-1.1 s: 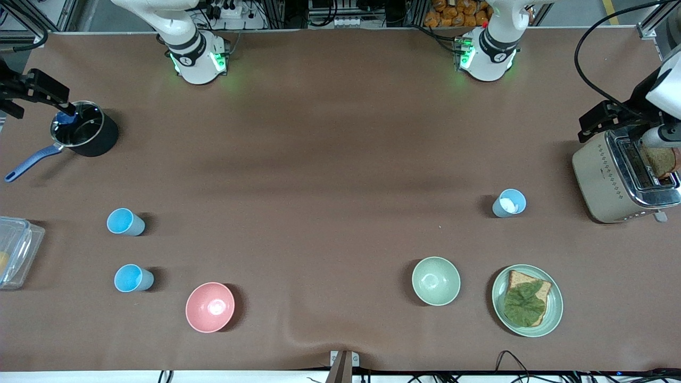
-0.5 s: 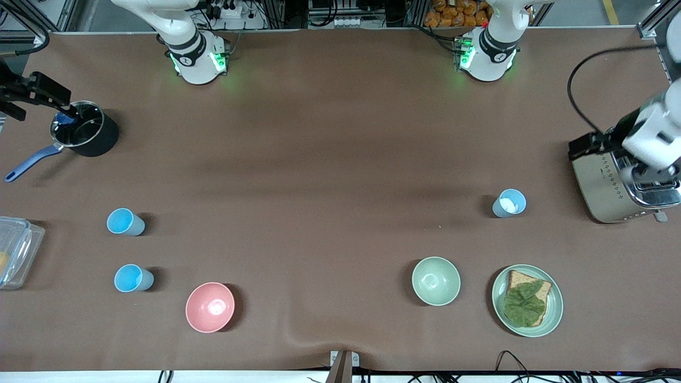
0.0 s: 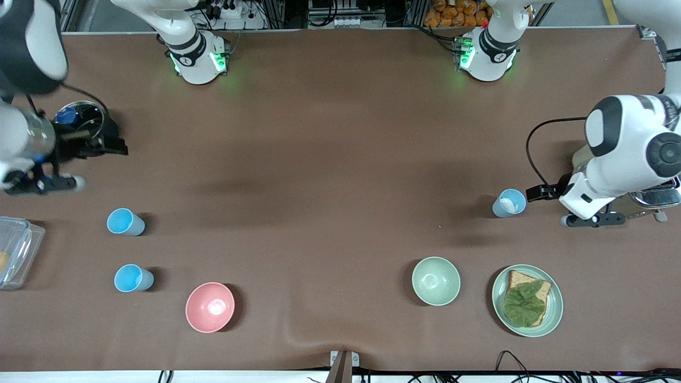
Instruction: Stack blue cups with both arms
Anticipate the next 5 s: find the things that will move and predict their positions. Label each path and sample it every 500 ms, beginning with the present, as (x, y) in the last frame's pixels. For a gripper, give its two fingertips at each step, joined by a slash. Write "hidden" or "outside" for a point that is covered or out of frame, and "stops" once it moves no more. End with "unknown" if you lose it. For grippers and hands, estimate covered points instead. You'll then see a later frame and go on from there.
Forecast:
blue cup: (126, 222) (126, 222) (126, 222) (126, 222) (128, 223) (130, 224) (151, 222) (196, 218) (241, 213) (277, 203) (307, 190)
pale blue cup: (509, 203) (508, 204) (508, 205) (503, 205) (440, 196) (377, 188) (341, 183) (338, 184) stops
robot's left gripper: (530, 199)/(563, 197) (513, 199)/(542, 197) (513, 201)/(526, 200) (516, 206)/(517, 206) (451, 205)/(452, 205) (373, 185)/(375, 185) (345, 181)/(346, 181) (340, 184)/(350, 182) (377, 194)/(408, 184) (519, 192)/(555, 181) (561, 177)/(601, 170)
robot's right gripper: (85, 153)/(124, 149) (91, 192)/(125, 191) (117, 219)/(146, 218) (117, 222)/(145, 220) (123, 225)/(138, 221) (129, 222)/(131, 221) (159, 209)/(161, 208) (210, 200)/(212, 199) (246, 198)/(248, 197) (299, 177)/(300, 176) (326, 167)/(327, 166)

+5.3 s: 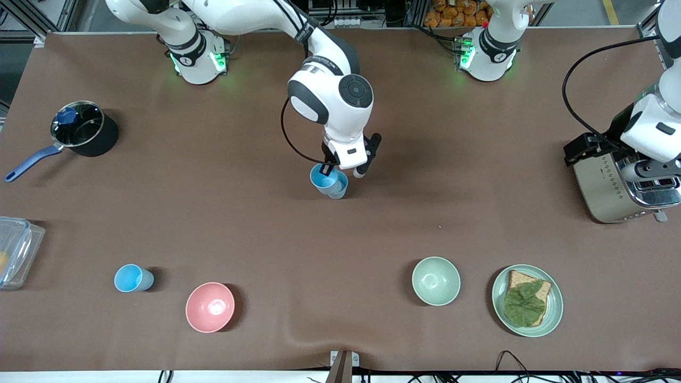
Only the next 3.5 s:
robot's left gripper: (569, 163)/(613, 158) (582, 158)/(626, 154) (582, 153)/(625, 149) (577, 149)/(622, 147) (578, 148)/(623, 147) (581, 145)/(626, 144) (581, 145)/(627, 143) (586, 143)/(633, 141)
robot's right gripper: (328, 170)/(329, 168) (335, 164)/(336, 163) (334, 168)/(337, 164) (307, 177)/(325, 158) (200, 194)/(234, 179) (75, 170)/(117, 163) (42, 139)/(85, 138) (41, 138)/(84, 136)

